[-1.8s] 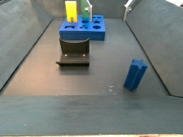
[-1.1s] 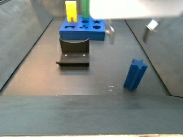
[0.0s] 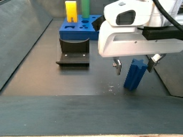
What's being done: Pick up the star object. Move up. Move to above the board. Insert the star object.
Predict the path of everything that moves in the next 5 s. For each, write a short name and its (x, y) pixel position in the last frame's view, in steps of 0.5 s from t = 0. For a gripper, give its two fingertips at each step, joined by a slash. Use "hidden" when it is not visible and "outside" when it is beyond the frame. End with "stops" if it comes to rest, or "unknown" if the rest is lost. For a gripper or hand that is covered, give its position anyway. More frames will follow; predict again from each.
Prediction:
blue star peg: (136, 74) (135, 74) (134, 74) (135, 74) (139, 68) (143, 60) (148, 47) (146, 27) (132, 9) (118, 2) hidden
gripper: (120, 73)/(147, 70) (128, 72)/(140, 71) (127, 72)/(139, 71) (128, 72)/(141, 71) (131, 67)/(144, 66) (135, 57)/(150, 56) (138, 43)/(156, 41) (146, 20)/(167, 17) outside outside outside

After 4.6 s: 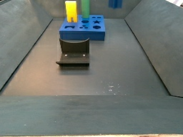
blue star peg: (116, 1) hidden hidden hidden (97, 1) (96, 3) (96, 8) (96, 12) stops
gripper: outside outside outside outside outside (91, 2)/(98, 3) (92, 6)/(99, 6) (91, 8)/(98, 9) stops

